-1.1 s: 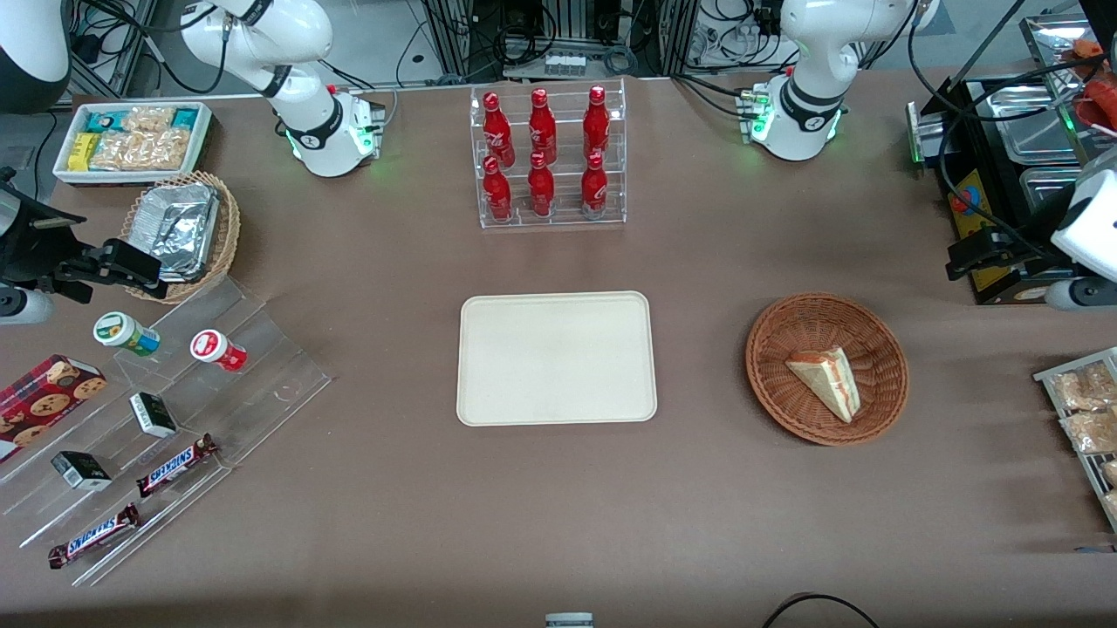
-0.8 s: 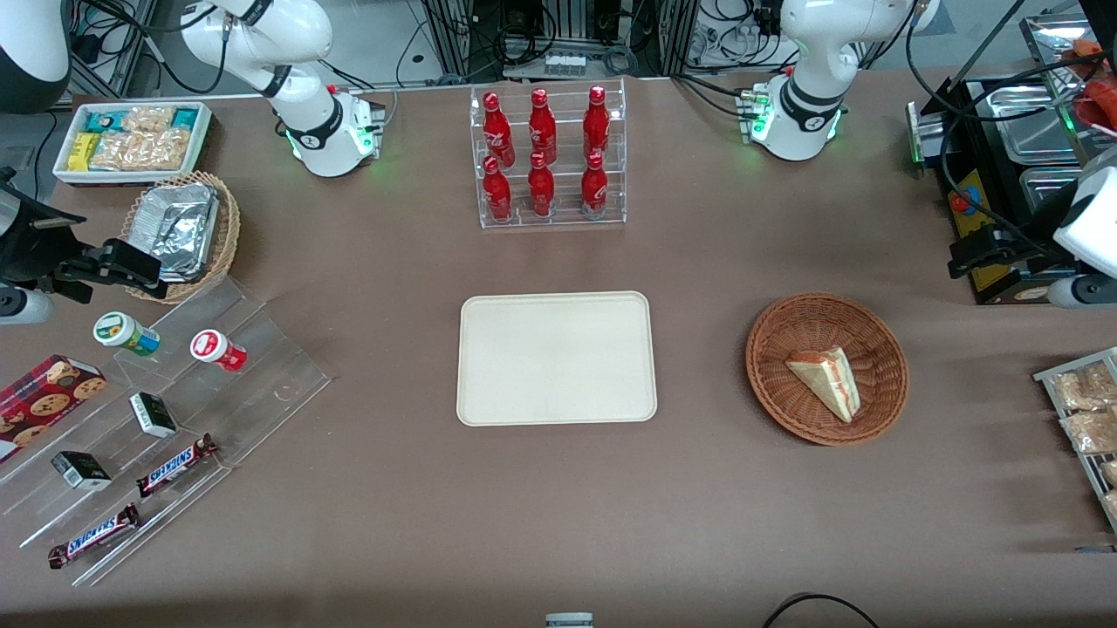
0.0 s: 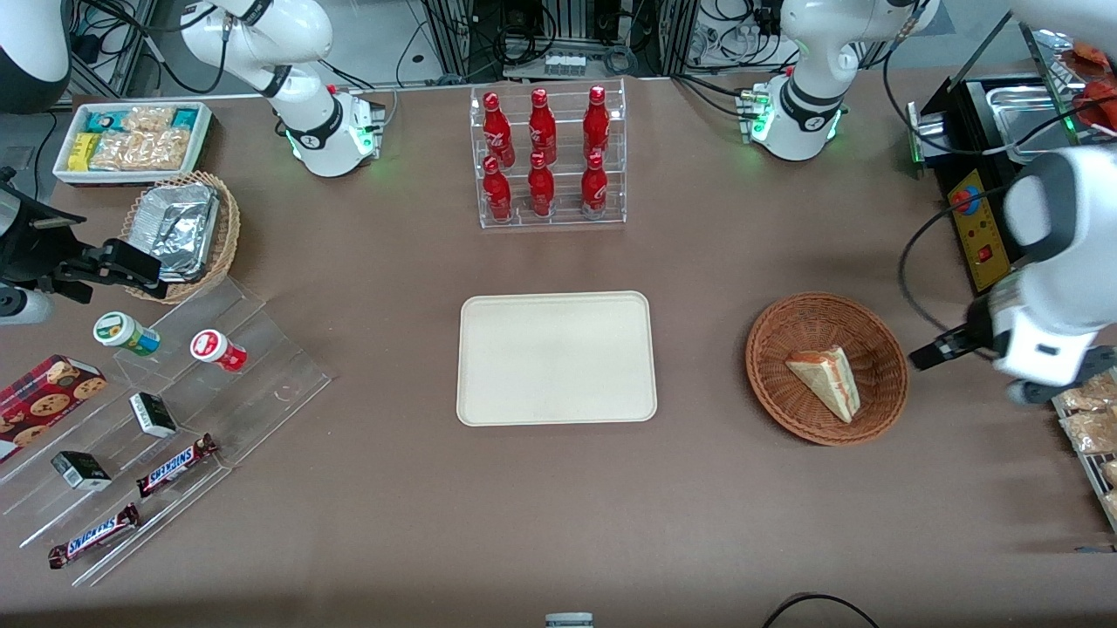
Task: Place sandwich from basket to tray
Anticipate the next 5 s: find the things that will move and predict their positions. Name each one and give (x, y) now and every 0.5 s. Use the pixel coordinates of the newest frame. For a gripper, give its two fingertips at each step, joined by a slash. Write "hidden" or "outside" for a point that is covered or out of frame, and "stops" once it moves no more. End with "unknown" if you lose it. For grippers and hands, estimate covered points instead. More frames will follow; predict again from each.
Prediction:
wrapped triangular sandwich: (829, 380) (829, 380) (829, 380) (829, 380) (831, 377) (806, 363) (663, 354) (591, 353) (564, 354) (550, 354) (550, 354)
gripper: (915, 362)/(964, 336) (840, 381)/(877, 348) (826, 378)/(858, 346) (819, 376)/(847, 348) (829, 371)/(837, 363) (817, 340)/(824, 336) (654, 315)/(662, 314) (559, 329)/(567, 328) (548, 332)/(555, 331) (532, 335)/(565, 333) (587, 318)/(643, 302)

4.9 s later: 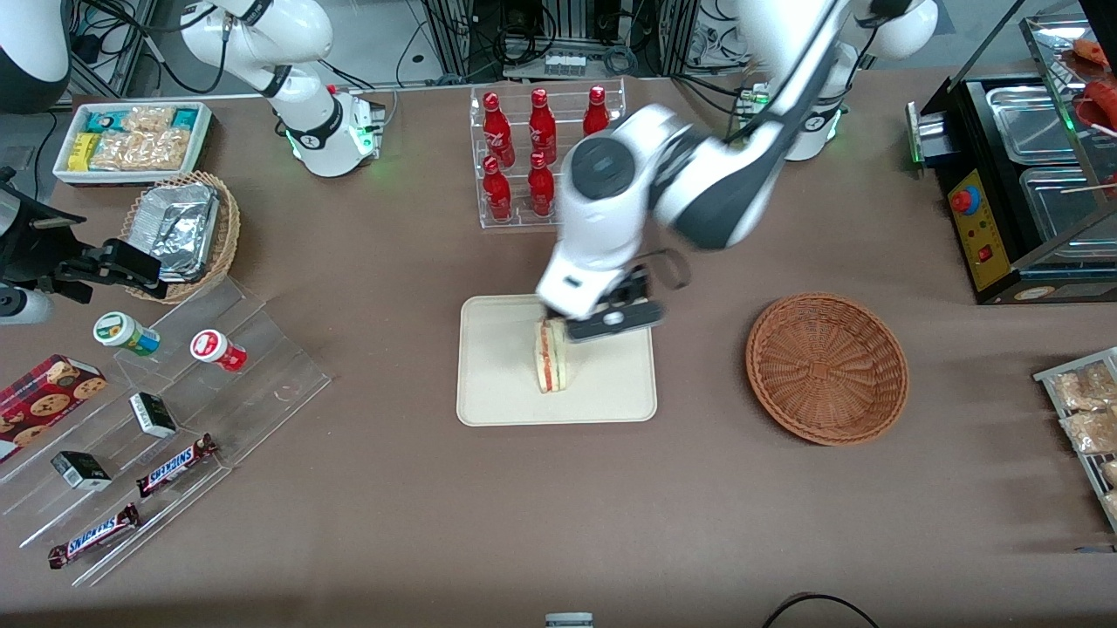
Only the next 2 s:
gripper: (569, 322)/(624, 309) (730, 278)/(796, 258) (875, 257)/(949, 244) (946, 249)/(1023, 240) (958, 239)/(1033, 236)

